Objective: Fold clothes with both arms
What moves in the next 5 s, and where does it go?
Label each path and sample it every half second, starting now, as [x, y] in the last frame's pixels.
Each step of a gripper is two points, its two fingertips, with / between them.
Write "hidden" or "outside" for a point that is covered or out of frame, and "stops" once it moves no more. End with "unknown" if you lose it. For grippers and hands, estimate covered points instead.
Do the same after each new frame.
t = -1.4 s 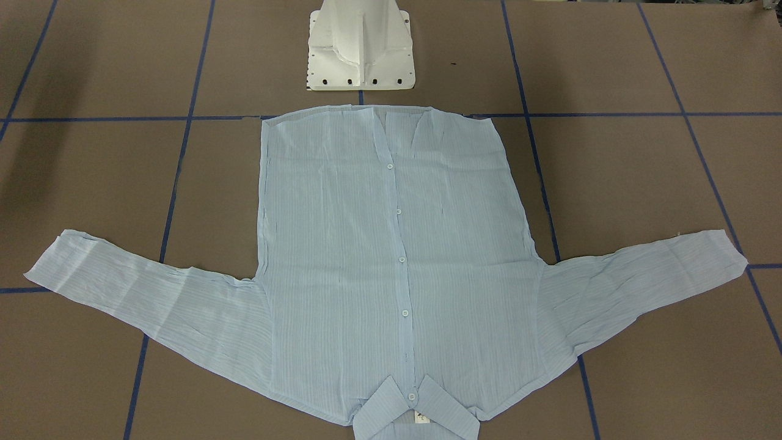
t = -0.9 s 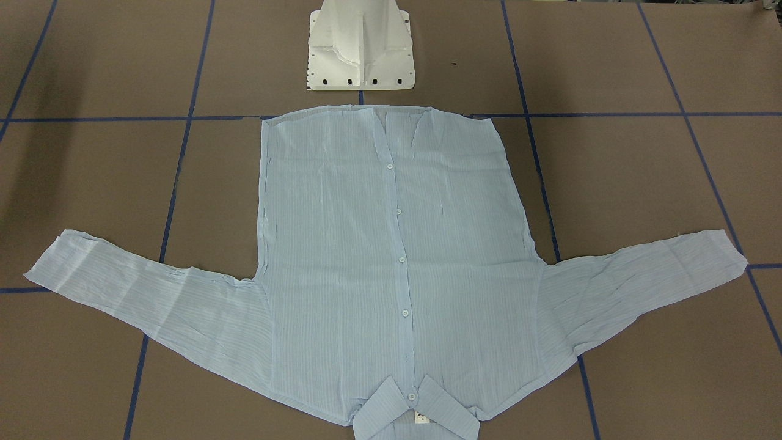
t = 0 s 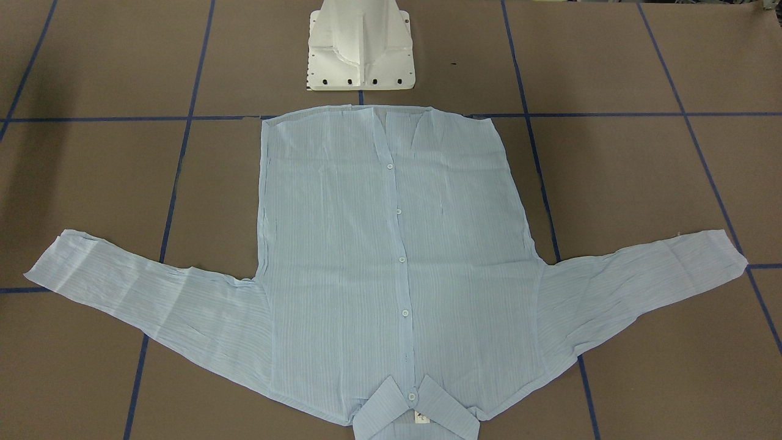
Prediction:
light blue shirt: [392, 271] [392, 271] [392, 271] [392, 271] [392, 271] [392, 271] [392, 271] [393, 271] [401, 271] [410, 271] [417, 269]
robot's right gripper: outside outside outside [42, 276]/[5, 280] [50, 276]/[18, 279] [51, 276]/[23, 278] [44, 276]/[36, 277] [48, 276]/[47, 276] [77, 287]/[77, 287] [195, 307]/[194, 307] [320, 286]/[320, 286]

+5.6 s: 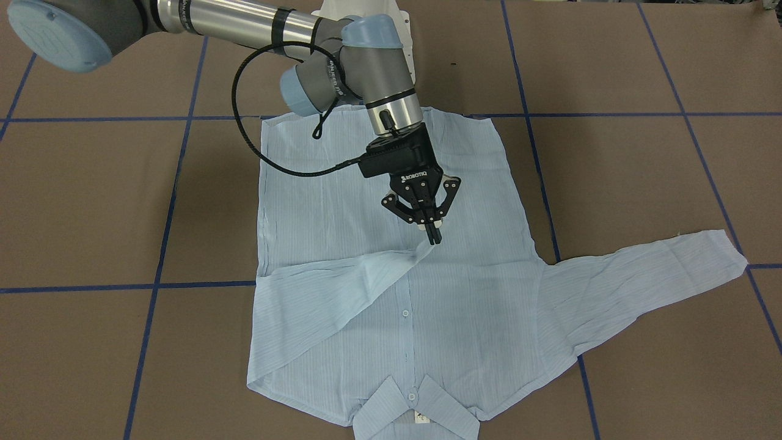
robot's left gripper: outside outside outside outside outside/[767, 192] [775, 215]/[740, 208] [757, 224]/[726, 220] [748, 231]/[717, 227] [738, 237]/[708, 233] [728, 236]/[699, 232] [723, 235]/[698, 232]
robot's right gripper: [435, 243]/[434, 244] [476, 240]/[459, 242] [505, 232]/[450, 236] [424, 272]/[367, 266] [248, 261]/[188, 265] [108, 229]/[44, 242] [86, 222]/[21, 236] stops

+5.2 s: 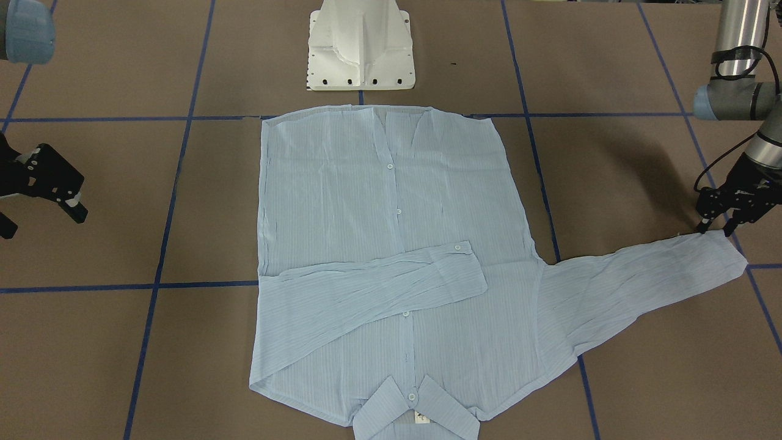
light blue shirt: [426, 265] [426, 265] [425, 265] [424, 266] [422, 266] [411, 266] [405, 264] [399, 263] stops
robot's left gripper: [723, 235]/[699, 232] [717, 236]/[697, 232] [701, 238]/[699, 237] [700, 243]/[699, 243] [680, 253]/[678, 253] [590, 276]/[589, 275] [459, 275]/[458, 274] [387, 247]/[386, 246] [359, 228]/[349, 223] [367, 223]/[330, 205] [415, 184]/[375, 164]
robot's right gripper: [83, 219]/[17, 234] [83, 217]/[18, 232] [83, 214]/[18, 229] [83, 214]/[18, 228] [83, 214]/[18, 228] [82, 215]/[18, 229] [81, 217]/[17, 230] [79, 219]/[15, 231] [78, 221]/[15, 233] [94, 218]/[33, 228] [194, 192]/[143, 196]

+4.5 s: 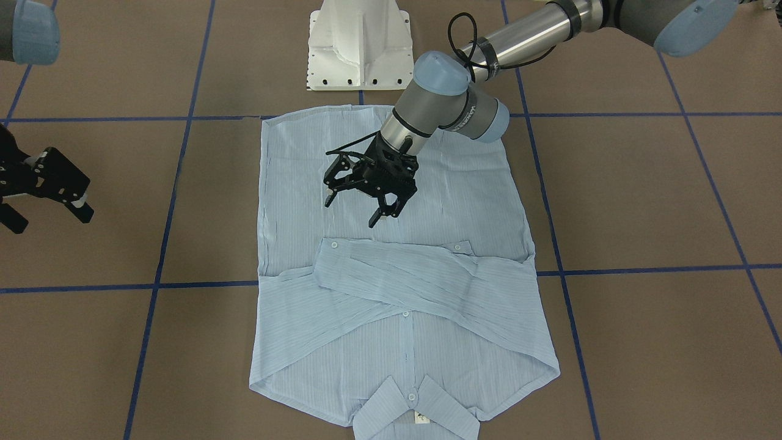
robot's left gripper: [365, 224]/[330, 207] [412, 187]/[371, 166] [483, 155]/[444, 141] [495, 130]/[459, 124] [496, 128]/[475, 126] [499, 128]/[478, 127] [494, 128]/[483, 127] [485, 125]/[485, 125] [479, 122]/[479, 122] stops
robot's right gripper: [90, 219]/[28, 229] [188, 195]/[137, 199] [246, 143]/[204, 143] [257, 126]/[217, 125] [259, 124]/[219, 124] [260, 123]/[221, 123] [260, 122]/[221, 122] [266, 119]/[228, 119] [269, 123]/[241, 123] [270, 127]/[245, 126] [275, 126]/[250, 125]

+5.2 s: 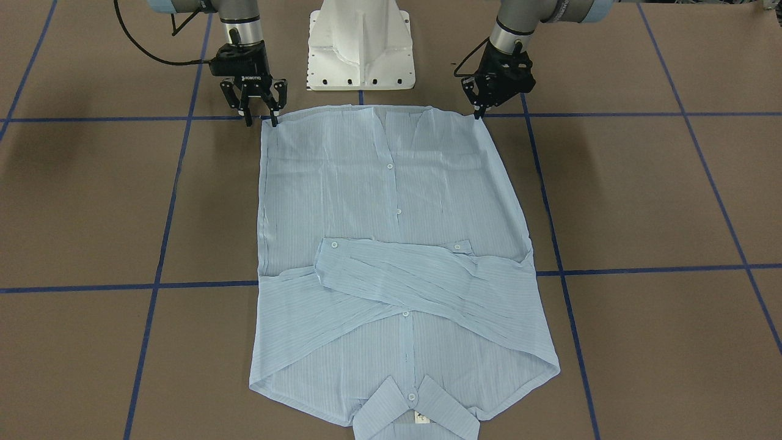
light blue shirt: [397, 263] [397, 263] [396, 260] [392, 251] [386, 221] [380, 172] [382, 194] [385, 213] [389, 231] stops
robot's left gripper: [477, 119]/[477, 119] [477, 118]/[477, 118] [477, 118]/[477, 118] [469, 101]/[469, 101] [468, 21]/[467, 21] [478, 0]/[478, 0] [484, 77]/[484, 77] [499, 149]/[498, 149] [501, 193]/[500, 193] [509, 220]/[508, 220] [527, 244]/[526, 244]
robot's right gripper: [275, 127]/[251, 126] [275, 127]/[257, 126] [270, 126]/[269, 126] [264, 115]/[264, 115] [239, 43]/[239, 43] [231, 25]/[231, 25] [249, 77]/[248, 77] [256, 155]/[255, 154] [262, 221]/[262, 221] [265, 257]/[265, 257] [256, 275]/[256, 275]

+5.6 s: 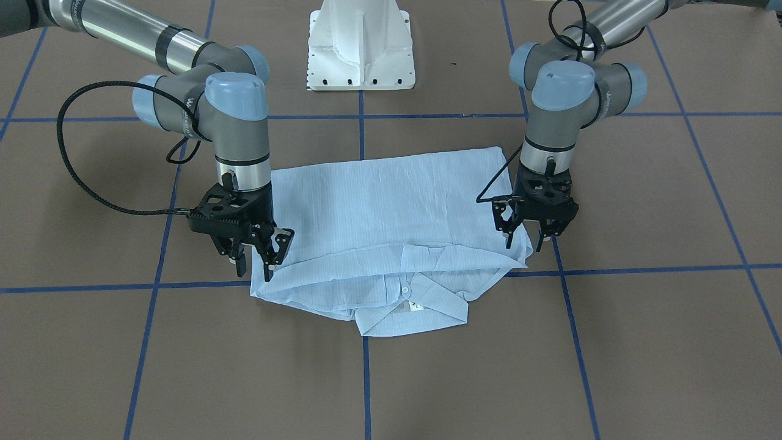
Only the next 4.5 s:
light blue shirt: [390, 235] [390, 235] [390, 235] [390, 235] [390, 235] [390, 235] [390, 235] [401, 243] [434, 266] [455, 281]
robot's left gripper: [534, 249]/[511, 247] [543, 225]/[498, 216] [534, 194]/[495, 184] [499, 169]/[466, 162] [508, 161]/[475, 155] [504, 158]/[474, 154] [483, 156]/[481, 156] [510, 168]/[510, 168] [583, 245]/[582, 245] [582, 367]/[582, 367]
robot's right gripper: [266, 279]/[245, 276] [278, 263]/[230, 258] [277, 256]/[229, 252] stops

